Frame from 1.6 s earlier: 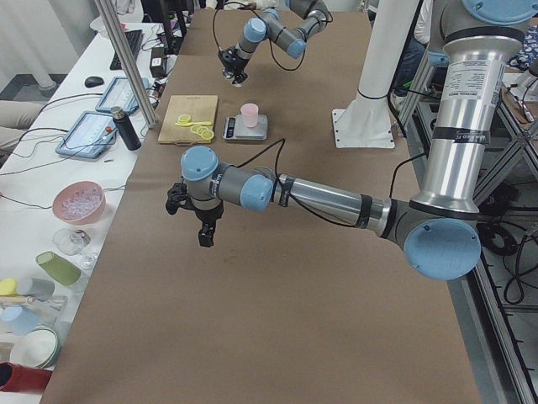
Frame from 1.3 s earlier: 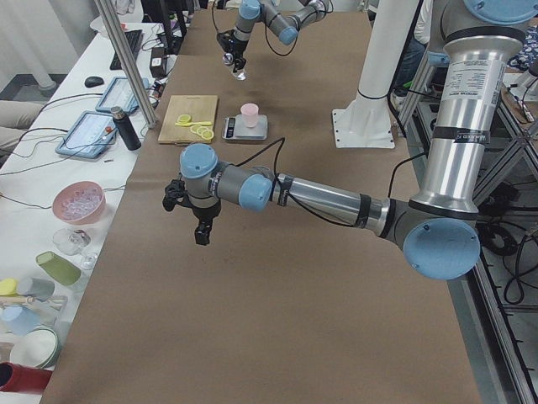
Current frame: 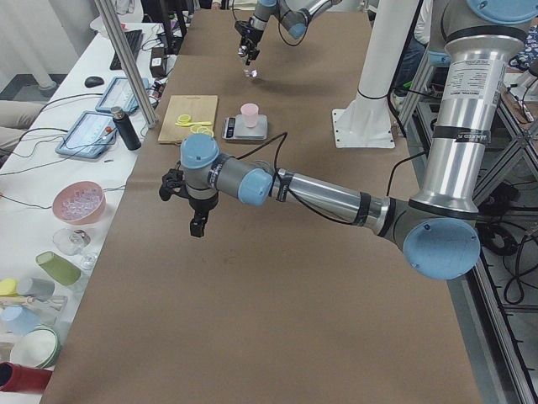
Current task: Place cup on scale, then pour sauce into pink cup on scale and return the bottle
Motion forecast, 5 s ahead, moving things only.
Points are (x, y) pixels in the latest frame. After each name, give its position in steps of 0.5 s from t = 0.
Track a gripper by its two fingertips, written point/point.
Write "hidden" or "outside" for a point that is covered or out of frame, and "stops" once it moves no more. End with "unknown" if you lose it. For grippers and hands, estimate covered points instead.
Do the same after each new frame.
robot's right gripper: (246, 65)/(241, 59) (243, 67)/(238, 60) (242, 68)/(237, 62) (242, 68)/(237, 62) (241, 67)/(236, 61) (243, 67)/(236, 58) (243, 66)/(236, 57) (246, 61)/(239, 53) (247, 60)/(241, 52) (248, 59)/(242, 51) (254, 57)/(247, 49)

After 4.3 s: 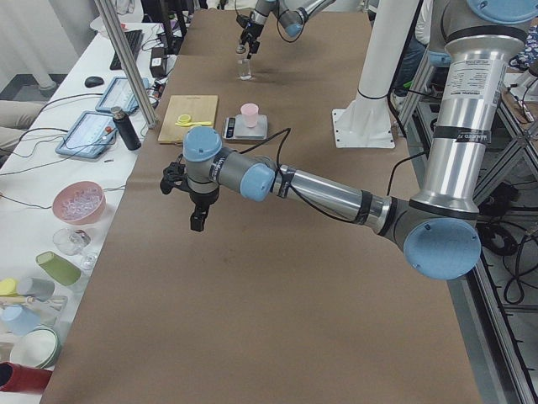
robot's left gripper: (200, 229)/(210, 204) (200, 229)/(210, 205) (200, 229)/(210, 205) (200, 230)/(210, 205) (199, 232)/(210, 207) (195, 238)/(206, 212) (192, 253)/(203, 224) (193, 264)/(205, 233) (205, 270)/(216, 238) (212, 274)/(222, 242) (212, 273)/(222, 241)
robot's right gripper: (248, 59)/(241, 51) (251, 57)/(245, 49) (258, 56)/(252, 49) (266, 52)/(260, 45) (257, 39)/(253, 32) (243, 23)/(239, 16) (238, 10)/(235, 3) (243, 11)/(240, 4) (253, 15)/(250, 8) stops

